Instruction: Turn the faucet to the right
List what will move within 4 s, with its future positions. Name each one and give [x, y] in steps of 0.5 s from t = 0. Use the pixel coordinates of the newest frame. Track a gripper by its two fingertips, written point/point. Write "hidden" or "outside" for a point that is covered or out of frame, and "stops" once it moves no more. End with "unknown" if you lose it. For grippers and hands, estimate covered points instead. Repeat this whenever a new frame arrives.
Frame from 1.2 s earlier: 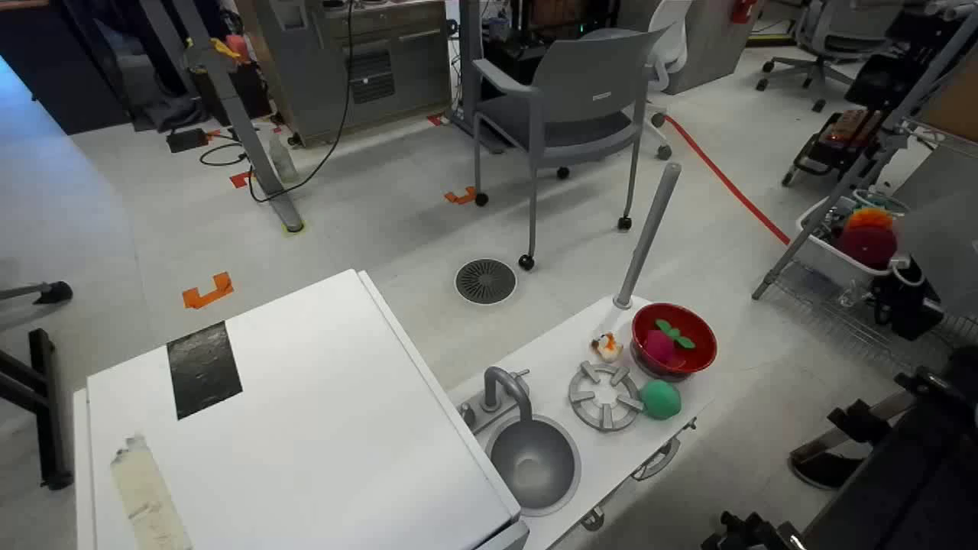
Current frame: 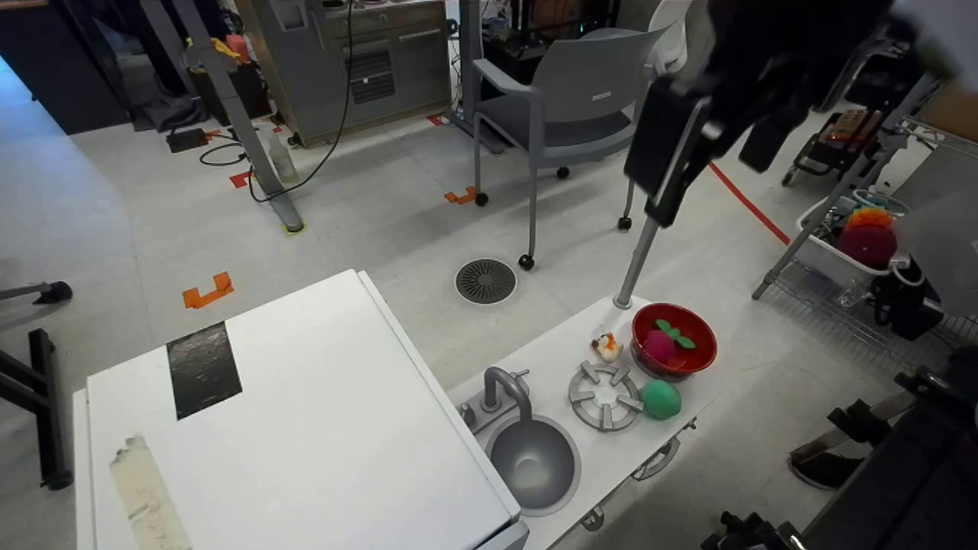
black robot gripper: [636, 179]/[753, 168] [735, 303]/[811, 292] [795, 377]/[845, 367] outside outside outside outside outside outside

